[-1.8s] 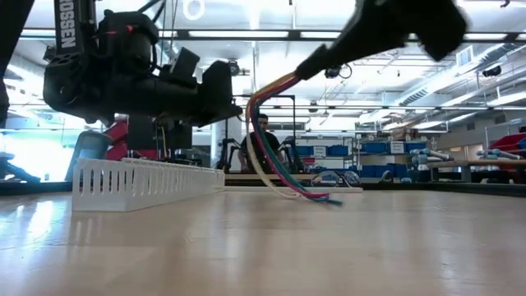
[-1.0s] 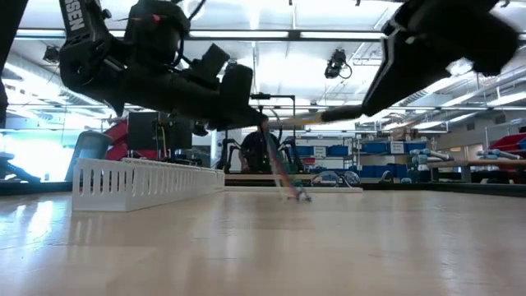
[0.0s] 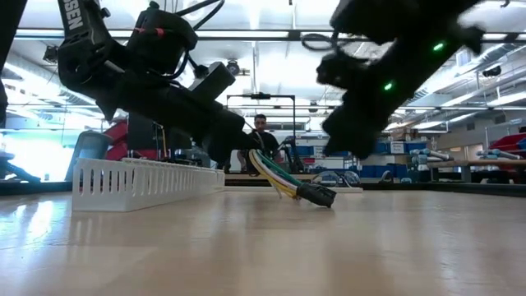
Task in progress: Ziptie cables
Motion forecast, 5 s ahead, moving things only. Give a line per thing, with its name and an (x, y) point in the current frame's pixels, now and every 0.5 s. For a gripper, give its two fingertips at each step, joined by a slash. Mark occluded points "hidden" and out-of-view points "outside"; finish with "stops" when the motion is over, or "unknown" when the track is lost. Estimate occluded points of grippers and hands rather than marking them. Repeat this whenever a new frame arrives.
multicolored cable bundle with black connector: (284, 177) (284, 179) (306, 183) (286, 179) (275, 177) stops
black zip tie: (252, 134) (252, 138) (253, 132) (256, 133) (256, 134) (257, 135) (258, 134) (257, 131) (255, 127) (251, 123) (251, 123)
robot's left gripper: (257, 144)/(257, 144) (255, 149)/(255, 149) (264, 151)/(264, 151) (258, 140)/(258, 140) (258, 133)/(258, 133) (260, 135)/(260, 135) (259, 137)/(262, 137) (251, 103)/(262, 102) (211, 118)/(218, 113) (233, 109)/(237, 105) (233, 105)/(234, 103)
robot's right gripper: (323, 151)/(327, 145) (275, 135)/(276, 136) (279, 119)/(277, 124) (266, 105)/(264, 110) (257, 109)/(258, 114) (248, 118)/(248, 119) (250, 122)/(250, 122) (255, 128)/(255, 128) (253, 122)/(253, 122) stops

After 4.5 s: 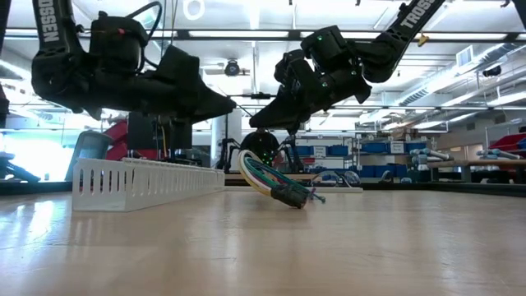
multicolored cable bundle with black connector: (273, 177) (273, 177) (273, 177) (273, 178) (272, 178) (264, 180) (251, 183) stops
black zip tie: (251, 123) (251, 123) (251, 123) (251, 123) (250, 124) (246, 126) (242, 130) (246, 128) (249, 126) (248, 129) (247, 131)
robot's left gripper: (233, 109)/(237, 105) (233, 104)/(234, 103) (236, 107)/(237, 105) (234, 104)/(237, 100) (234, 103)/(235, 101) (233, 104)/(233, 103) (230, 105)/(230, 105) (239, 103)/(239, 103) (241, 99)/(241, 99) (240, 91)/(240, 91) (239, 102)/(239, 102)
robot's right gripper: (251, 119)/(251, 119) (251, 119)/(251, 119) (251, 120)/(251, 120) (251, 119)/(251, 120) (251, 119)/(251, 120) (252, 124)/(252, 126) (252, 126)/(254, 128) (250, 127)/(254, 128) (254, 130)/(254, 130) (257, 136)/(257, 136) (251, 126)/(254, 127)

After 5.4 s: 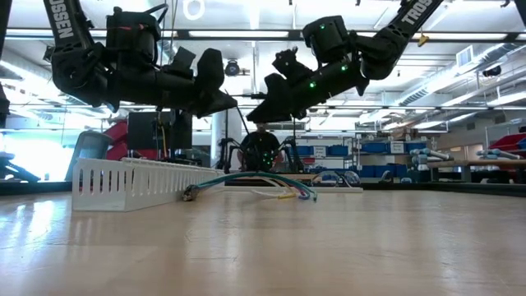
black zip tie: (247, 131) (245, 138) (247, 134) (247, 135) (246, 135) (245, 128) (244, 134) (246, 132) (252, 131) (252, 125) (251, 114)
robot's left gripper: (237, 103)/(237, 103) (235, 110)/(235, 110) (239, 106)/(239, 106) (239, 107)/(239, 107) (239, 107)/(239, 107) (239, 96)/(239, 96) (238, 103)/(238, 103) (243, 98)/(243, 98) (250, 99)/(250, 99) (250, 92)/(250, 92) (247, 67)/(247, 67)
robot's right gripper: (248, 116)/(253, 117) (246, 123)/(251, 124) (247, 139)/(251, 140) (248, 137)/(252, 137) (250, 138)/(250, 138) (253, 146)/(253, 146) (249, 141)/(251, 141) (247, 137)/(251, 137) (254, 145)/(254, 145) (255, 148)/(255, 148) (256, 153)/(256, 153)

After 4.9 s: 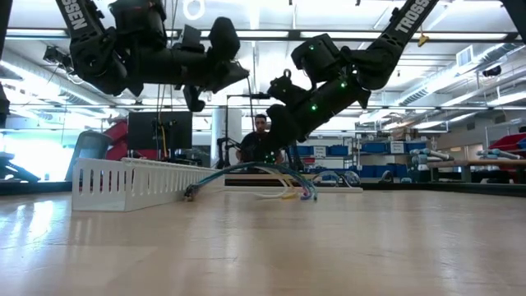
multicolored cable bundle with black connector: (251, 178) (252, 177) (257, 186) (260, 190) (260, 187) (262, 182) (262, 183) (262, 186) (261, 183) (261, 180) (262, 178)
black zip tie: (251, 114) (251, 111) (252, 127) (254, 135) (259, 129) (261, 119) (262, 120) (260, 126) (262, 119) (264, 112) (264, 108)
robot's left gripper: (248, 72)/(248, 72) (247, 68)/(247, 68) (245, 94)/(245, 94) (245, 99)/(245, 99) (255, 90)/(255, 90) (258, 82)/(258, 82) (259, 85)/(259, 85) (260, 85)/(260, 85) (263, 78)/(263, 78) (270, 64)/(270, 64) (269, 57)/(269, 57)
robot's right gripper: (256, 152)/(256, 152) (259, 158)/(259, 158) (268, 171)/(270, 170) (260, 160)/(264, 159) (263, 160)/(265, 160) (265, 159)/(265, 159) (272, 170)/(272, 170) (260, 158)/(265, 158) (258, 153)/(260, 153) (256, 150)/(257, 150) (262, 157)/(262, 157)

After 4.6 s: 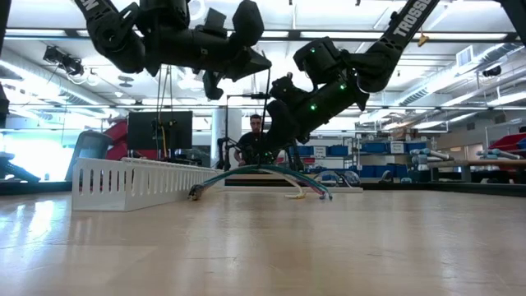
multicolored cable bundle with black connector: (261, 179) (262, 177) (266, 179) (277, 192) stops
black zip tie: (265, 111) (263, 108) (265, 112) (278, 136) (279, 137) (280, 142) (282, 146) stops
robot's left gripper: (271, 61)/(271, 61) (268, 56)/(268, 56) (256, 44)/(256, 44) (250, 45)/(250, 45) (252, 98)/(252, 98) (260, 138)/(260, 138) (271, 123)/(271, 123) (243, 138)/(244, 138) (230, 158)/(231, 158) (240, 163)/(242, 163) (242, 152)/(243, 152)
robot's right gripper: (256, 149)/(256, 149) (263, 159)/(263, 159) (269, 167)/(269, 167) (287, 189)/(287, 189) (277, 180)/(279, 180) (294, 141)/(297, 141) (372, 123)/(375, 124) (368, 141)/(370, 145) (351, 130)/(352, 133) (351, 135)/(353, 138) (351, 136)/(352, 139)

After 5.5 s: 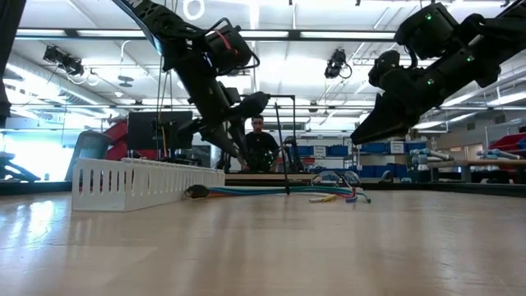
white slotted cable duct: (154, 183) (154, 183) (155, 181) (163, 176) (176, 175) (166, 177) (144, 180) (143, 181) (154, 179) stops
robot's left gripper: (237, 156)/(247, 153) (219, 158)/(229, 157) (220, 179)/(227, 179) (260, 166)/(260, 166) (267, 164)/(269, 165) (265, 164)/(270, 165) (234, 178)/(245, 179) (219, 180)/(233, 180) (257, 169)/(266, 168) (255, 174)/(262, 173) (253, 178)/(256, 176)
robot's right gripper: (351, 136)/(352, 139) (351, 136)/(352, 139) (351, 135)/(352, 138) (351, 135)/(352, 138) (351, 135)/(352, 138) (351, 135)/(352, 138) (349, 132)/(350, 135) (347, 129)/(348, 133) (337, 122)/(337, 125) (283, 146)/(281, 144) (264, 162)/(260, 158)

